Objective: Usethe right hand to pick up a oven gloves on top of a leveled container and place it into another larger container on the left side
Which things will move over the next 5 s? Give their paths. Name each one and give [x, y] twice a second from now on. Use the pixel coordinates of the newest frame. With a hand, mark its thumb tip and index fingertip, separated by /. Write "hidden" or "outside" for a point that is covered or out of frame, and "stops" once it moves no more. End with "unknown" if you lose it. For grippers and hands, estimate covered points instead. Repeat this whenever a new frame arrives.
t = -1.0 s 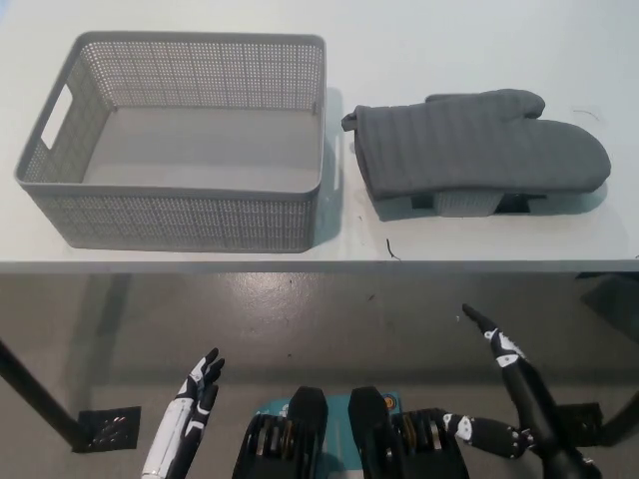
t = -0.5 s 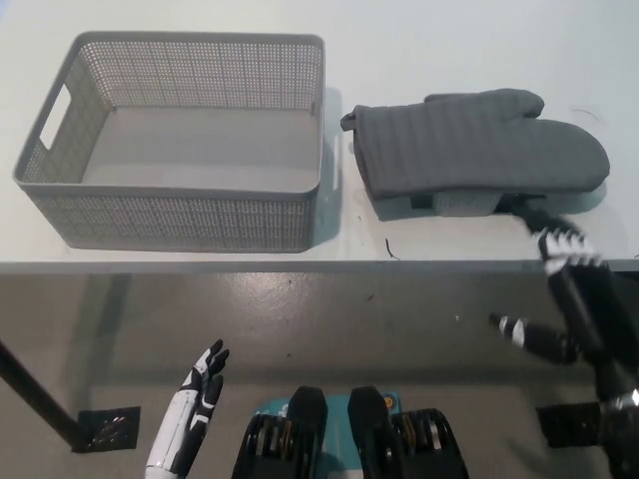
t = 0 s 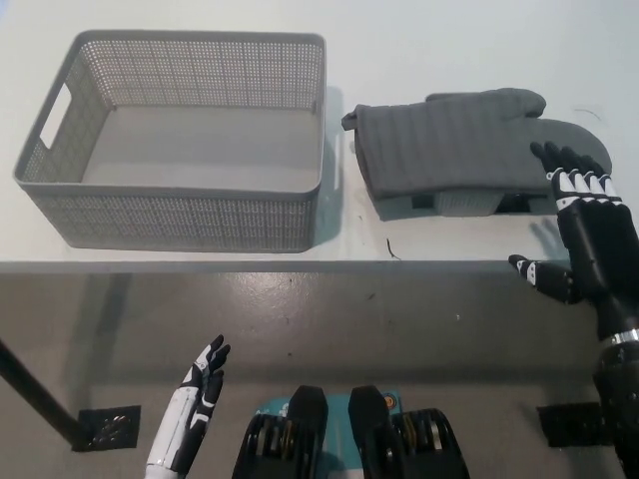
dark grey oven mitt: [475, 145] [475, 145] [475, 145] [475, 145] [475, 145] [477, 144] [477, 138] [471, 102] [463, 29] [393, 0] [251, 1]
right robot hand: [509, 258]/[531, 144] [508, 254]/[524, 143] [504, 245]/[515, 138] [506, 227]/[517, 119] [498, 218]/[504, 112] [509, 201]/[514, 105] [523, 188]/[522, 122] [529, 180]/[522, 132] outside outside [285, 10]/[280, 0]

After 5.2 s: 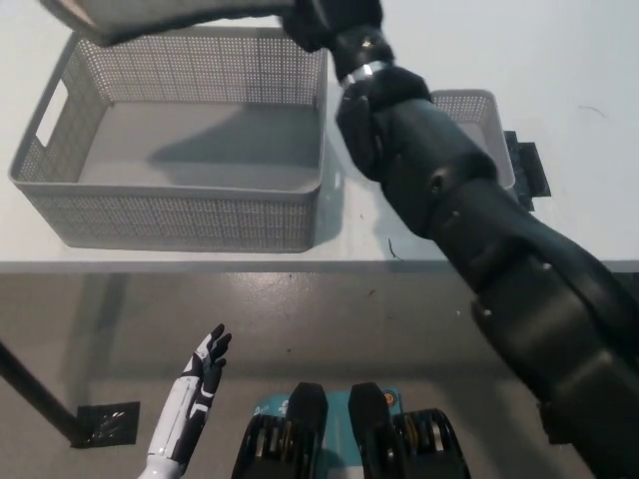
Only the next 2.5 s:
dark grey oven mitt: [185, 2] [160, 24] [204, 105] [214, 114] [205, 127] [202, 150]
right robot hand: [285, 10]/[280, 0] [257, 33]/[251, 3] [272, 61]/[259, 19] [270, 48]/[238, 32] outside outside

